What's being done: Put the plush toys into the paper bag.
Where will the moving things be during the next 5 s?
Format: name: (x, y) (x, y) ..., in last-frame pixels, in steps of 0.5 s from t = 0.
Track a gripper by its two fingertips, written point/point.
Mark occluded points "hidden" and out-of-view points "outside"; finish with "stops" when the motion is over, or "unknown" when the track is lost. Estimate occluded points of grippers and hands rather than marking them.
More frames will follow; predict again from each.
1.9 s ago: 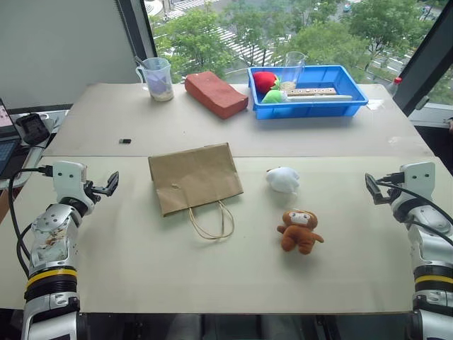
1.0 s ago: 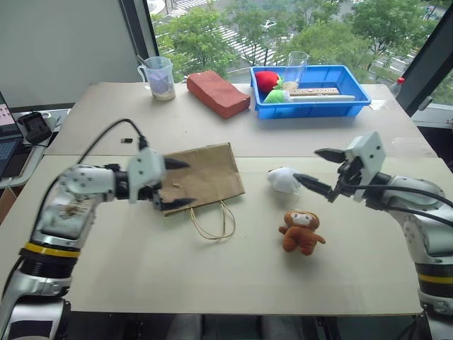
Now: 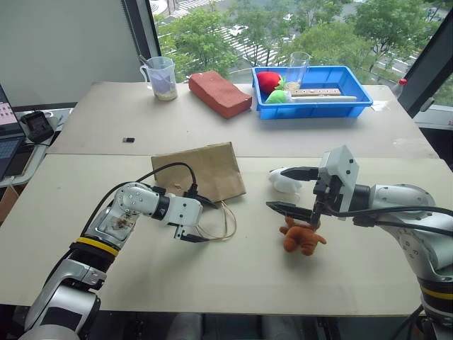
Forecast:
brown paper bag: (197, 180) (202, 176) (202, 174) (205, 181) (204, 180) (199, 173) (195, 169) (192, 170) (194, 170) (196, 172) (197, 174)
left gripper: (210, 239)/(218, 208) (215, 231)/(219, 218) (224, 221)/(224, 219) (222, 180)/(223, 177) (223, 162)/(223, 160) (212, 110)/(212, 107) (206, 90)/(205, 87) (208, 111)/(207, 108) (211, 126)/(211, 123) (211, 142)/(211, 139) (212, 149)/(211, 146)
right gripper: (266, 203)/(280, 173) (267, 202)/(282, 173) (265, 200)/(281, 171) (265, 206)/(277, 186) (226, 195)/(229, 192) (205, 195)/(208, 190) (201, 190)/(205, 185) (205, 183)/(210, 178) (222, 178)/(239, 159) (270, 212)/(288, 190) (294, 225)/(303, 213)

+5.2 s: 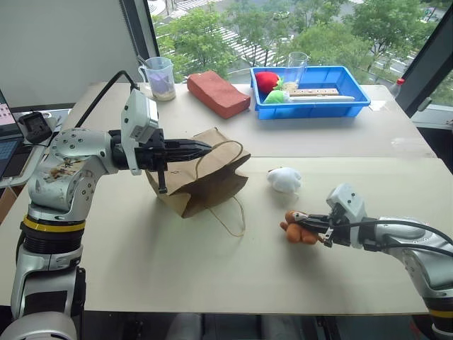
brown monkey plush toy: (301, 227) (253, 197) (201, 188) (196, 186) stops
white plush toy: (283, 180) (283, 180) (283, 180) (282, 179) (280, 177) (279, 174) hidden hidden hidden (214, 171) (215, 170)
left gripper: (212, 149)/(212, 147) (214, 149)/(214, 146) (220, 135)/(219, 132) (218, 135)/(218, 132) (216, 137)/(216, 134) (215, 138)/(215, 136) (218, 140)/(217, 137) (220, 142)/(220, 139) (224, 145)/(224, 143) stops
right gripper: (294, 222)/(299, 216) (247, 191)/(251, 184) (191, 183)/(196, 177) (214, 184)/(222, 174) (252, 184)/(263, 172) (271, 182)/(280, 171) (241, 175)/(249, 166) (211, 169)/(219, 160) (207, 170)/(218, 158) (218, 192)/(233, 171) (229, 226)/(240, 209)

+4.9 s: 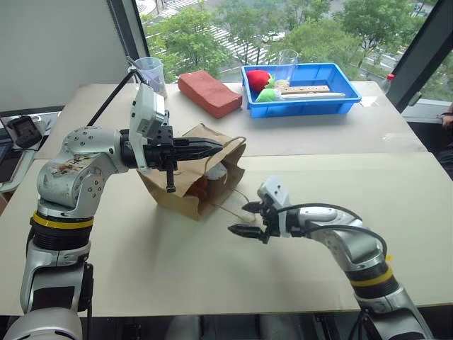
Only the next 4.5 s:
brown paper bag: (193, 172) (199, 168) (206, 164) (209, 168) (211, 173) (212, 173) (214, 172) (221, 175) (236, 183) (251, 192)
white plush toy: (214, 171) (219, 164) (221, 155) hidden hidden hidden hidden hidden hidden hidden
left gripper: (223, 148)/(222, 145) (225, 135)/(224, 132) (224, 122)/(220, 114) (211, 135)/(201, 116) (198, 149)/(182, 119) (195, 192)/(176, 167) (206, 187)/(191, 172) (205, 180)/(202, 178) (212, 183)/(210, 182) (219, 187)/(218, 185)
right gripper: (228, 228)/(241, 208) (234, 200)/(239, 194) (236, 167)/(238, 165) (227, 163)/(229, 161) (218, 159)/(220, 157) (216, 155)/(219, 152) (215, 154)/(217, 151) (229, 157)/(232, 149) (263, 167)/(268, 143) (298, 176)/(304, 137)

